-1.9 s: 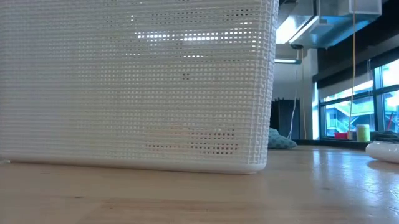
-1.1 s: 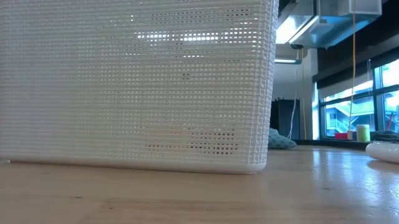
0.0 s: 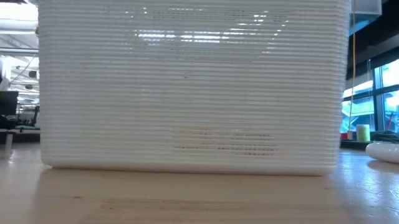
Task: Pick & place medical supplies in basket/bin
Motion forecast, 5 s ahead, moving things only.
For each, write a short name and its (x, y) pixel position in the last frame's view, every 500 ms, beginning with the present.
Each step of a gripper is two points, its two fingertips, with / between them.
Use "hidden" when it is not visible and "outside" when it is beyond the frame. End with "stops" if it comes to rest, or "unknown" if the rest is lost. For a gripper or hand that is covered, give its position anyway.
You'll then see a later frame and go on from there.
white woven plastic basket: (193, 83) (218, 85) (243, 86) stops

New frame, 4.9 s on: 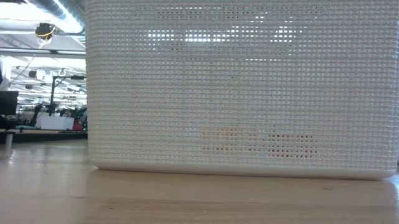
beige bandage roll: hidden hidden (215, 28) (220, 60) (225, 85) (240, 104) (275, 134) (287, 144) stops
left gripper: outside outside (211, 12)/(201, 12) (212, 43)/(201, 43) (215, 64)/(199, 64) (218, 70)/(196, 68) outside outside outside outside (111, 79)/(98, 76)

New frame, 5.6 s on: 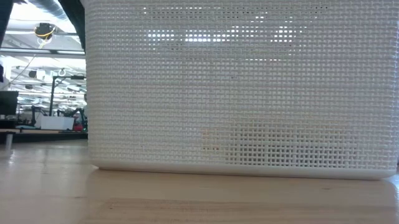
white woven plastic basket: (243, 86) (243, 86) (243, 86) (237, 86) (227, 85) (227, 85) (227, 85) (227, 85) (227, 85) (227, 85) (223, 85)
beige bandage roll: (287, 144) (287, 144) (287, 144) (281, 144) (272, 144) (272, 144) (272, 144) (272, 144) (272, 144) (272, 144) (268, 144)
left gripper: (115, 112)/(103, 109) (115, 101)/(106, 98) (118, 81)/(109, 78) outside outside (209, 25)/(199, 25) (211, 65)/(202, 64) (202, 85)/(171, 70) outside outside outside
right gripper: outside outside outside outside outside outside outside outside outside (365, 123)/(387, 111) (371, 154)/(395, 146)

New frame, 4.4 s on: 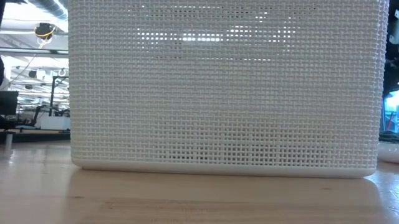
white woven plastic basket: (227, 85) (227, 85) (205, 85) stops
beige bandage roll: (272, 144) (272, 144) (251, 144) stops
white wrapped gauze roll: (387, 152) (387, 152) (388, 152) (377, 117) (365, 81) hidden hidden hidden hidden hidden hidden
right gripper: (365, 115)/(385, 103) (368, 152)/(394, 143) (384, 162)/(397, 156) (371, 122)/(384, 116) (358, 83)/(372, 76) outside outside (203, 45)/(212, 42) (185, 96)/(196, 93) (185, 98)/(199, 94) (186, 91)/(201, 87)

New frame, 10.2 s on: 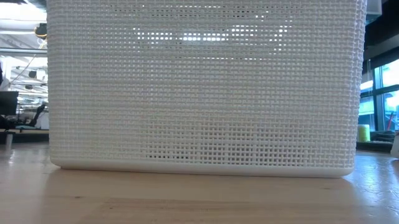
right gripper: outside outside (180, 80)/(188, 79) (182, 101)/(191, 97) (189, 82)/(200, 78) (193, 54)/(208, 51) outside outside outside outside outside

